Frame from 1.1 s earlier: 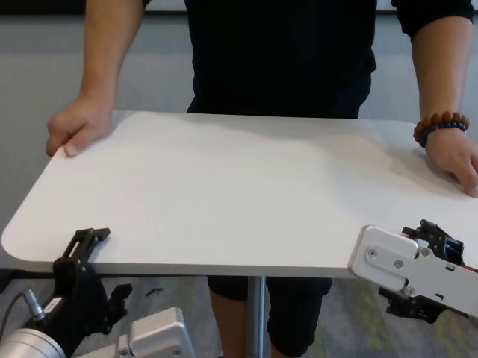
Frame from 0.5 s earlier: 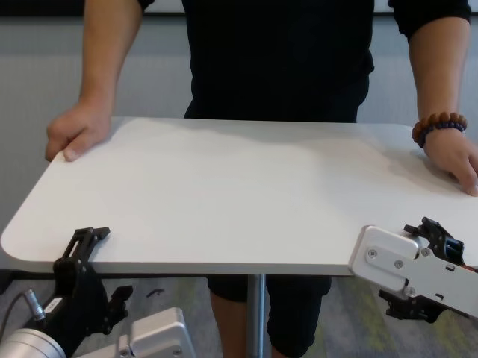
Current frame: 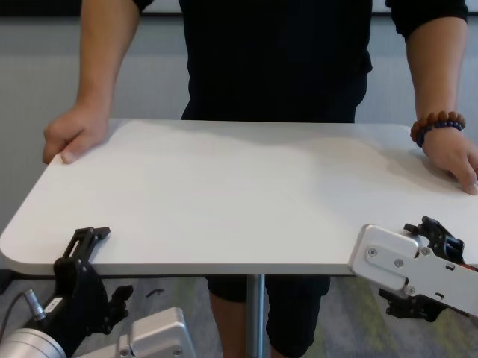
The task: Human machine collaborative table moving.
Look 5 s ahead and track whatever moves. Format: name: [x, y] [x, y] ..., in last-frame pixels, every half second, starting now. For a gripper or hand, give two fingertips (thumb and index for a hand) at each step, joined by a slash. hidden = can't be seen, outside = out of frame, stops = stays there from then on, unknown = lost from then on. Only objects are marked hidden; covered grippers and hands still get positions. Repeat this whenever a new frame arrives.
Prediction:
white pedestal table: [253, 199] [252, 199] [254, 202] [254, 206] [252, 212] [251, 218] [248, 221] [247, 223] [247, 222] [249, 223] [250, 226]
left gripper: [105, 231]/[128, 290] [107, 230]/[130, 289] [91, 230]/[116, 293] [70, 224]/[96, 290] [44, 215]/[73, 282] [18, 205]/[51, 275] [0, 158]/[35, 225] [7, 150]/[55, 223] [3, 124]/[67, 196] [0, 92]/[58, 163] [0, 83]/[53, 153]
right gripper: [406, 227]/[381, 292] [407, 226]/[382, 292] [411, 231]/[386, 299] [411, 233]/[385, 306] [408, 233]/[380, 311] [406, 233]/[376, 317] [415, 190]/[379, 274] [416, 144]/[374, 226] [415, 83]/[356, 167] [406, 27]/[336, 116] [401, 13]/[331, 106]
hand on the left: [66, 159]/[46, 160] [65, 160]/[44, 162] [66, 160]/[46, 162] [68, 164]/[50, 166] [72, 170]/[55, 170] [75, 175]/[60, 175] [75, 179]/[59, 181] [75, 179]/[59, 182] [71, 178]/[55, 182] [72, 180]/[57, 184] [73, 184]/[58, 187]
hand on the right: [472, 190]/[477, 185] [471, 190]/[477, 185] [476, 192]/[477, 187] [475, 197]/[477, 193] [470, 206]/[477, 203] [466, 214]/[477, 212] [456, 216]/[474, 214] [451, 216]/[468, 213] [439, 213]/[455, 213] [442, 208]/[457, 210] [448, 208]/[465, 211]

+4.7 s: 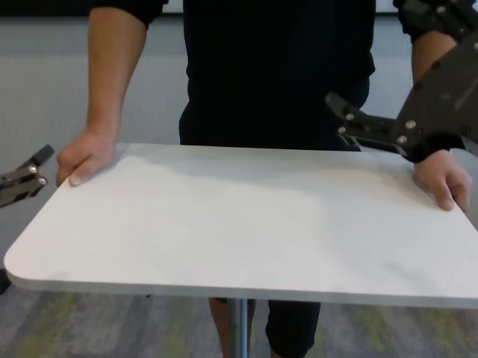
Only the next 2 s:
white pedestal table: [250, 224] [249, 228] [248, 233] [247, 239] [246, 245]
left gripper: [0, 79]/[50, 149] [0, 85]/[54, 156] stops
right gripper: [400, 7]/[329, 98] [402, 17]/[332, 111] [403, 23]/[333, 117] stops
hand on the left: [74, 182]/[60, 185] [72, 185]/[57, 188] [66, 187]/[50, 189] [54, 186]/[36, 187] [45, 186]/[25, 186]
hand on the right: [447, 207]/[463, 209] [449, 209]/[466, 212] [454, 212]/[469, 214] [465, 217]/[474, 217] [473, 222]/[477, 219]

